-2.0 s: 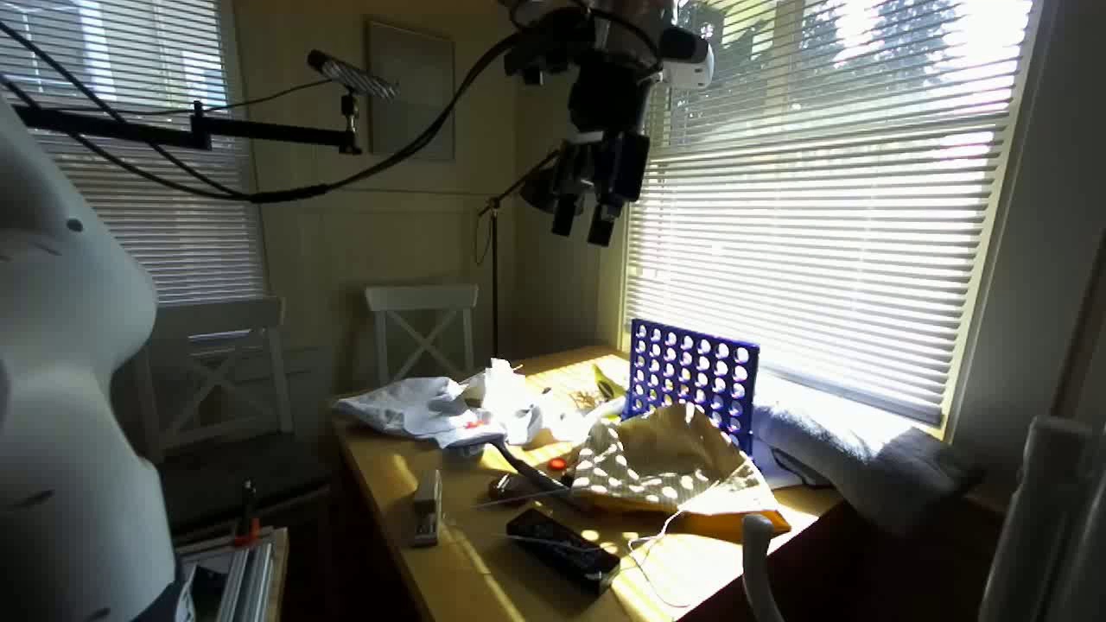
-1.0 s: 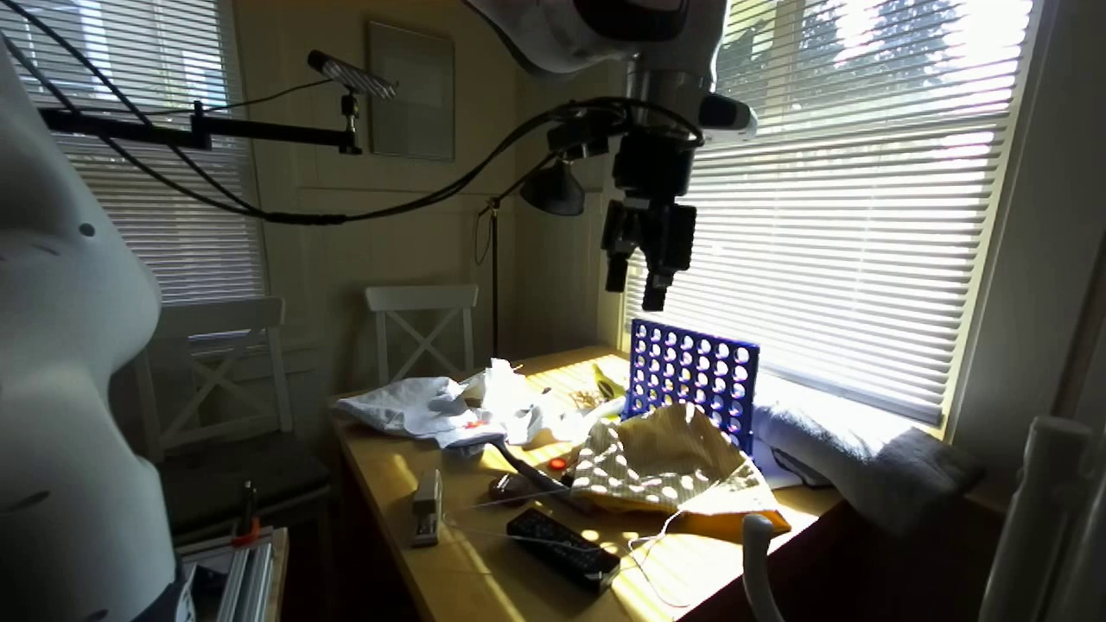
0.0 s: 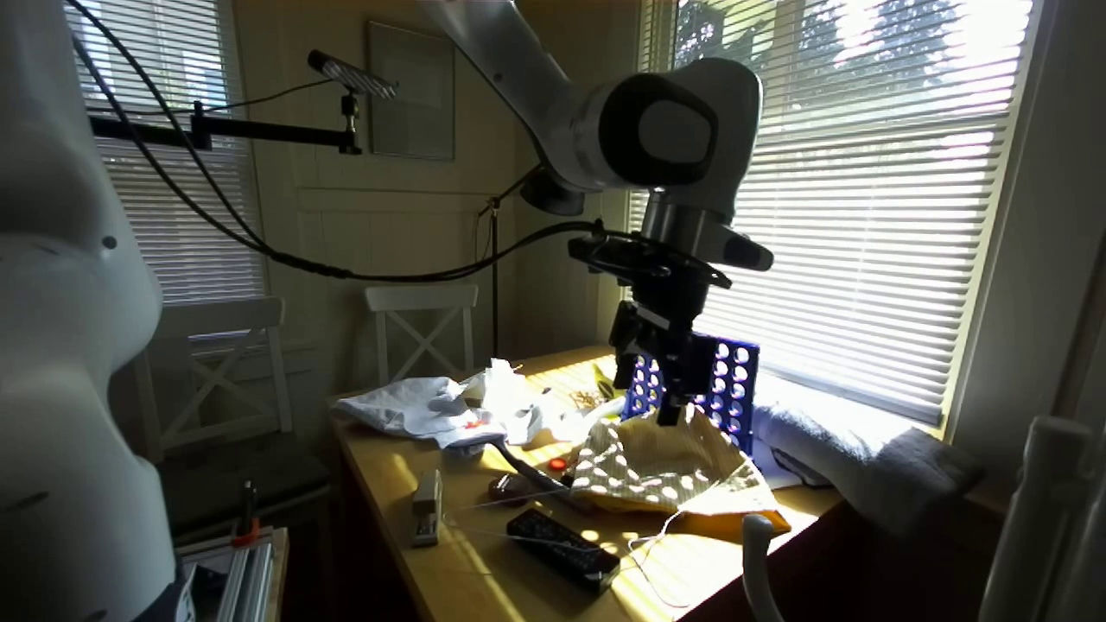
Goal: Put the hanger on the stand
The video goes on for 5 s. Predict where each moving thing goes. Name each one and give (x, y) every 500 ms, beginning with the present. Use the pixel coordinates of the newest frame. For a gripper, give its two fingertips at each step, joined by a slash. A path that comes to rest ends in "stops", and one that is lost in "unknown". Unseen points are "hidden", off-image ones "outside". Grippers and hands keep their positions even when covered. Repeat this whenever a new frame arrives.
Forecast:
gripper: (666, 425)/(625, 391) (646, 448)/(604, 412) (645, 492)/(596, 450) (633, 514)/(583, 468) (617, 520)/(571, 477) (627, 544)/(586, 500) (651, 579)/(621, 524) (638, 561)/(612, 510) (623, 544)/(594, 498) (619, 556)/(590, 509) (626, 575)/(595, 526)

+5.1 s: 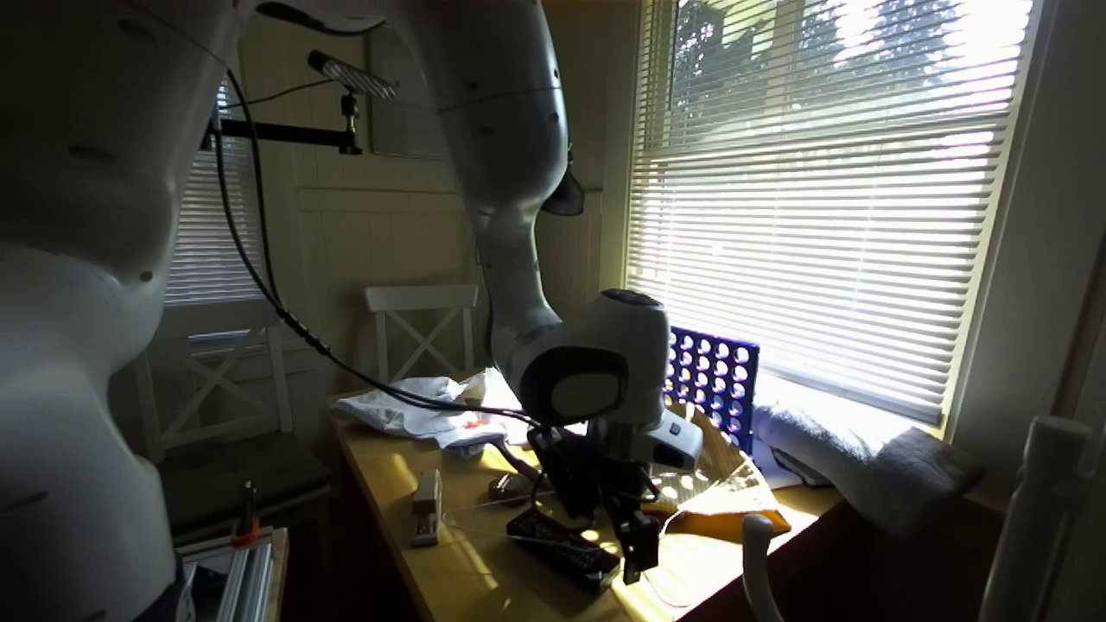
white wire hanger: (605, 524) (605, 527) (605, 527) (605, 527) (604, 527) (603, 527) (600, 527) (607, 512) (610, 495) (603, 488) (588, 486)
gripper: (628, 578)/(597, 528) (638, 572)/(607, 524) (641, 559)/(608, 513) (632, 565)/(599, 519) (622, 562)/(596, 527) (623, 560)/(597, 527) (615, 548)/(607, 538) (620, 533)/(618, 531) (646, 508)/(644, 506) (662, 510)/(660, 509) (640, 493)/(638, 492)

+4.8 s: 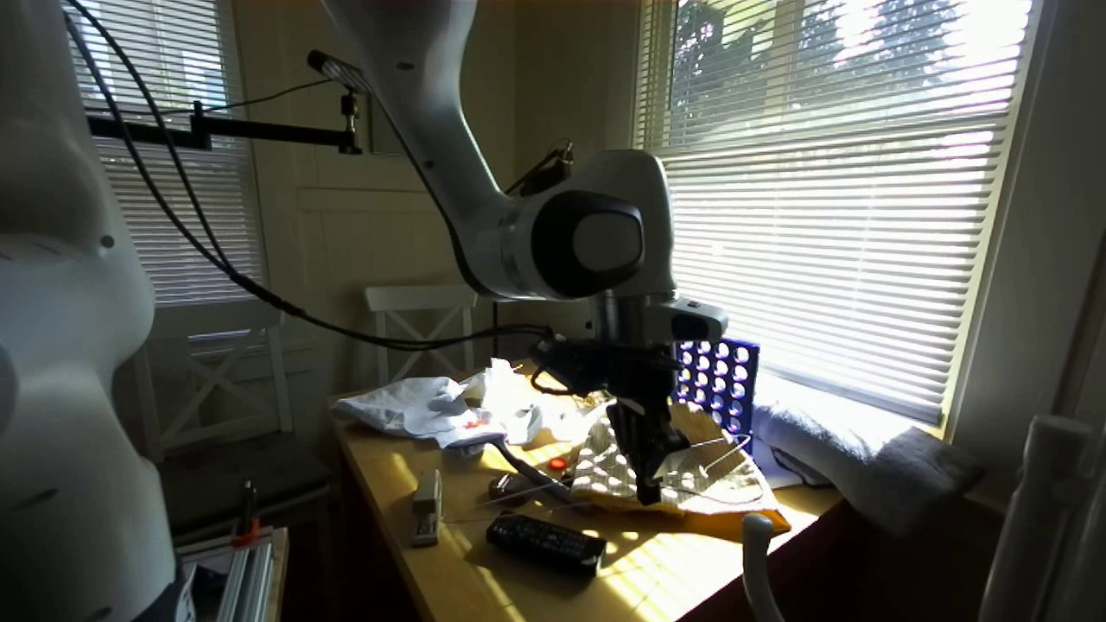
white wire hanger: (598, 486) (580, 486) (581, 492) (586, 507) (594, 523) (601, 540) (615, 556) (615, 589) (608, 610) hidden hidden
gripper: (650, 502)/(649, 500) (633, 490)/(631, 489) (635, 498)/(634, 497) (619, 531)/(617, 529) (618, 556)/(617, 554) (637, 568)/(636, 566) (664, 584)/(661, 582) (656, 617)/(654, 615) outside outside outside

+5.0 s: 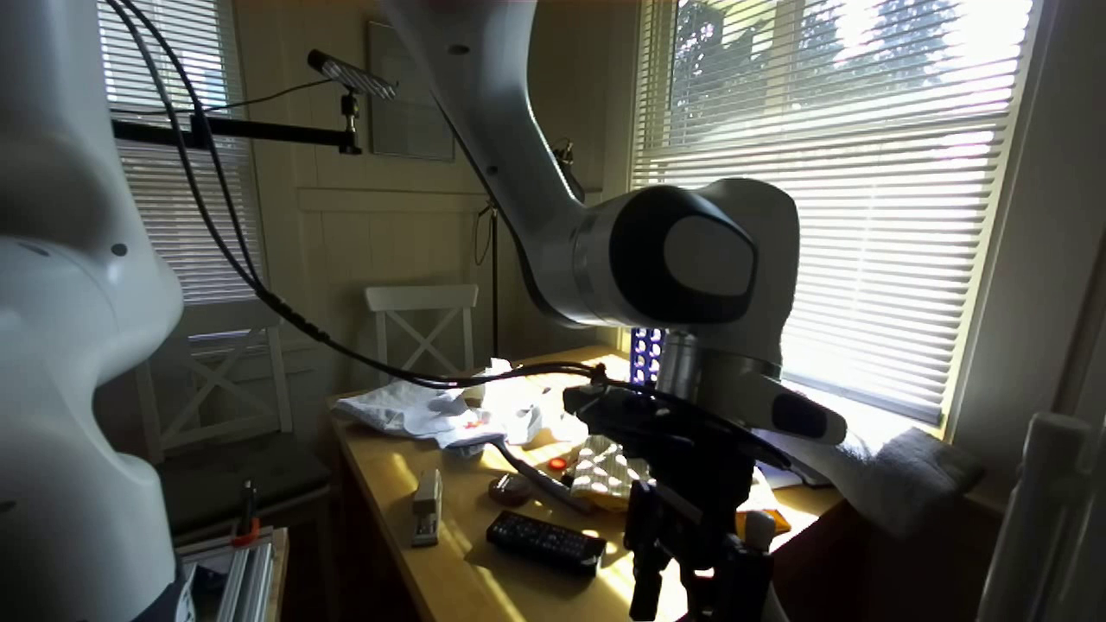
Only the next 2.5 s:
white wire hanger: hidden (869, 608) hidden hidden (759, 612) (809, 606)
gripper: outside outside/(633, 590) outside/(629, 565) (685, 591)/(629, 539) (666, 511)/(615, 476) (641, 446)/(598, 416)

